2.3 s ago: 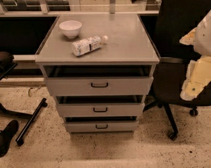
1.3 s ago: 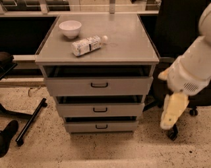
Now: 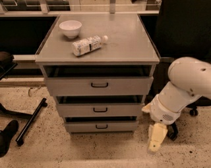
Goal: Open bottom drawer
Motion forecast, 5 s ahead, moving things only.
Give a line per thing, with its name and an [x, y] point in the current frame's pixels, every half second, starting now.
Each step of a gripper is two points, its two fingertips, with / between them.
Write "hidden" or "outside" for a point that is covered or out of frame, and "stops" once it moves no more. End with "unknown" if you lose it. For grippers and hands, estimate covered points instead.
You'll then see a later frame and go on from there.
robot gripper with yellow fingers: [142, 110]/[151, 153] [131, 119]/[142, 158] [127, 124]/[138, 162] [124, 125]/[136, 163] [118, 125]/[127, 160] [112, 124]/[118, 157] [110, 122]/[113, 154] [110, 119]/[111, 151] [109, 119]/[110, 150] [109, 119]/[109, 148] [109, 119]/[108, 147]

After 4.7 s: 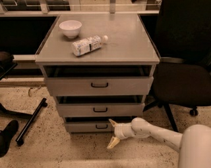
grey drawer with black handle: [101, 123] [101, 123] [101, 123] [101, 123] [101, 123] [101, 123] [101, 123] [101, 126] [101, 126] [101, 126] [101, 128]
robot gripper with yellow fingers: [109, 119]/[108, 148] [109, 119]/[107, 147] [109, 119]/[107, 146] [109, 116]/[106, 142] [110, 116]/[107, 139] [112, 116]/[108, 138] [113, 117]/[109, 140] [112, 121]/[110, 147] [111, 123]/[110, 149] [111, 123]/[110, 150] [112, 126]/[111, 154]

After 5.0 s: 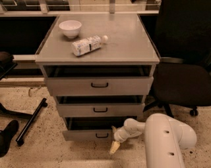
grey drawer with black handle: [101, 128] [101, 129] [101, 131] [101, 132] [101, 133] [102, 134] [102, 135] [102, 135] [102, 135] [102, 137] [102, 137]
robot gripper with yellow fingers: [112, 126]/[111, 154] [112, 127]/[111, 154] [112, 130]/[112, 157] [112, 131]/[112, 158] [114, 133]/[113, 160] [116, 136]/[114, 164] [120, 139]/[116, 167] [120, 139]/[116, 167] [120, 139]/[116, 167] [122, 145]/[121, 167] [123, 152]/[123, 167]

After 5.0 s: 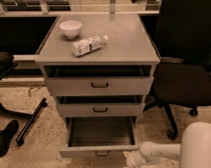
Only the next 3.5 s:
robot gripper with yellow fingers: [123, 152]/[123, 167] [127, 157]/[126, 167] [125, 153]/[123, 167] [120, 146]/[118, 167] [113, 138]/[111, 167] [113, 140]/[111, 167] [113, 141]/[111, 167] [119, 144]/[118, 167]

